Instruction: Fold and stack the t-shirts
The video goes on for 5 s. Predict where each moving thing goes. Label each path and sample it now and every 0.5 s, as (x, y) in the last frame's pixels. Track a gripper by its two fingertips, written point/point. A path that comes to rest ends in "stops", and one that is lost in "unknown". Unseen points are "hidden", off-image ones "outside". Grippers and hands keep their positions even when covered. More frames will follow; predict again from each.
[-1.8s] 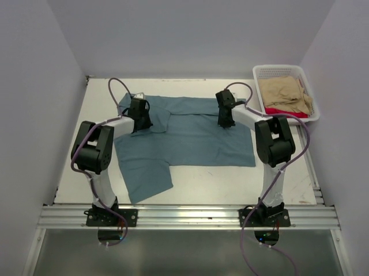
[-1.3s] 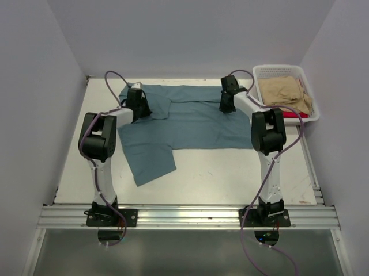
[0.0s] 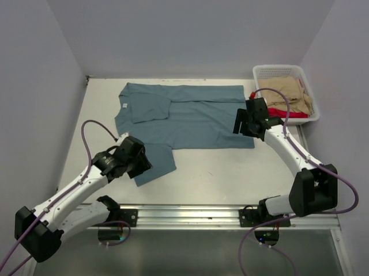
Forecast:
blue t-shirt: (180, 124) (180, 124) (180, 124) (180, 122) (181, 121) (181, 121) (182, 121) (184, 122) (186, 125) (190, 122) (189, 120)
robot's left gripper: (142, 171)/(151, 167) (134, 186)/(142, 180) (138, 181)/(141, 179) (144, 171)/(144, 171) (147, 160)/(147, 160) (147, 159)/(147, 159) (146, 160)/(146, 160) (143, 148)/(143, 148) (132, 141)/(132, 141) (135, 119)/(135, 119) (134, 108)/(134, 108)
robot's right gripper: (236, 131)/(251, 133) (235, 134)/(250, 137) (236, 134)/(247, 136) (242, 136)/(256, 140) (246, 149)/(258, 153) (246, 145)/(257, 149) (251, 143)/(255, 144) (255, 144)/(255, 144) (260, 140)/(260, 140) (256, 138)/(256, 138) (254, 123)/(254, 123)

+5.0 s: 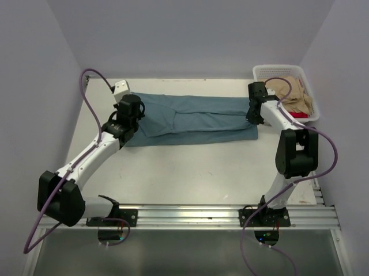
robot's left gripper: (134, 108)/(134, 108) (134, 100)/(134, 100) (137, 91)/(137, 91) (141, 91)/(141, 91) (128, 91)/(145, 84) (142, 114)/(142, 114) (146, 121)/(146, 121) (146, 123)/(146, 123) (146, 122)/(146, 122) (147, 119)/(147, 119) (146, 103)/(146, 103)
robot's right gripper: (254, 123)/(254, 123) (252, 120)/(252, 120) (253, 119)/(253, 119) (253, 120)/(253, 120) (240, 111)/(256, 117) (247, 108)/(247, 108) (237, 125)/(237, 125) (234, 127)/(234, 127) (232, 118)/(232, 118) (234, 123)/(234, 123) (227, 150)/(227, 150)

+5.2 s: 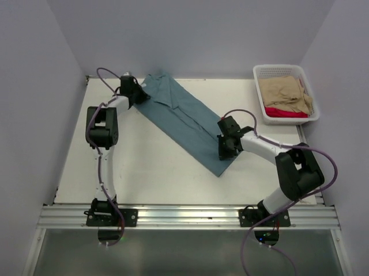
blue t-shirt: (187, 122) (190, 123) (191, 124) (192, 125) (193, 125) (193, 125) (191, 127) (187, 131) (183, 136) (180, 140) (178, 143)
robot's left gripper: (149, 98)/(149, 98) (159, 93)/(159, 93) (158, 96)/(158, 96) (158, 98)/(158, 98) (157, 98)/(157, 98) (157, 99)/(157, 99) (157, 98)/(157, 98) (161, 92)/(161, 92) (165, 95)/(165, 95) (165, 98)/(165, 98) (162, 90)/(162, 90)
robot's right gripper: (220, 158)/(220, 158) (197, 180)/(197, 180) (222, 145)/(222, 145) (238, 159)/(238, 159) (238, 157)/(238, 157) (235, 153)/(235, 153) (230, 158)/(230, 158) (194, 177)/(194, 177) (175, 198)/(175, 198) (185, 205)/(185, 205) (178, 133)/(186, 130)

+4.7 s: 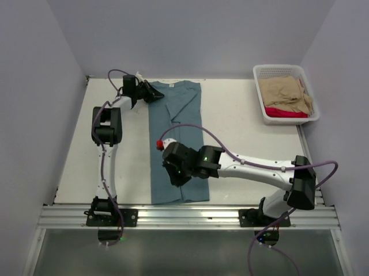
robot's left gripper: (164, 96)/(164, 96) (161, 92)/(161, 92) (167, 107)/(169, 106) (164, 107)/(168, 104) (168, 104)/(170, 102) (171, 105)/(173, 103) (170, 105)/(170, 105) (172, 104)/(172, 104) (183, 104)/(183, 104) (192, 110)/(192, 110) (189, 116)/(200, 112)
robot's right gripper: (173, 182)/(173, 181) (189, 133)/(189, 133) (199, 141)/(199, 141) (202, 140)/(202, 140) (202, 140)/(202, 140) (205, 140)/(205, 140) (206, 140)/(206, 140) stops

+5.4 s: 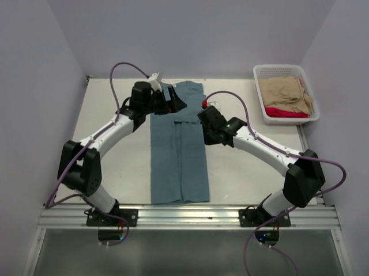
blue t-shirt: (179, 143) (179, 143) (179, 143) (179, 143) (179, 143) (179, 143) (179, 142) (178, 137) (178, 131) (178, 127) (178, 124)
robot's left gripper: (171, 108)/(186, 106) (147, 166)/(163, 165) (147, 196)/(162, 192) (148, 205)/(163, 200) (151, 205)/(164, 201) (155, 205)/(160, 203) (156, 204)/(156, 204) (157, 193)/(157, 193) (158, 175)/(158, 175) (158, 161)/(158, 161) (158, 146)/(158, 146)
robot's right gripper: (208, 140)/(209, 139) (203, 174)/(216, 173) (199, 184)/(210, 185) (197, 188)/(206, 189) (201, 199)/(210, 200) (201, 198)/(207, 198) (204, 198)/(204, 198) (205, 195)/(205, 195) (203, 172)/(203, 172) (205, 159)/(205, 159) (199, 145)/(199, 145)

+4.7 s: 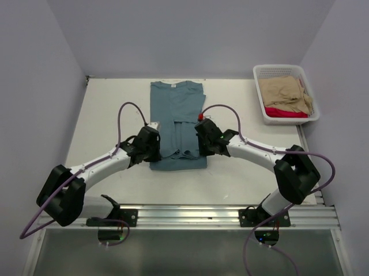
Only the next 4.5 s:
blue t-shirt: (178, 126) (178, 123) (178, 120) (178, 118) (178, 118) (178, 118) (178, 118) (178, 119) (180, 131) (182, 138)
robot's left gripper: (159, 157)/(159, 157) (158, 144)/(158, 144) (162, 129)/(162, 129) (134, 111)/(151, 105) (162, 122)/(166, 121) (151, 145)/(162, 143) (151, 151)/(162, 149) (153, 149)/(156, 148) (160, 161)/(160, 161) (154, 165)/(154, 165)
robot's right gripper: (202, 152)/(202, 152) (197, 139)/(197, 139) (198, 122)/(199, 122) (205, 112)/(223, 113) (209, 122)/(209, 122) (201, 145)/(213, 146) (197, 146)/(206, 148) (200, 147)/(200, 147) (206, 157)/(206, 157) (211, 161)/(211, 161)

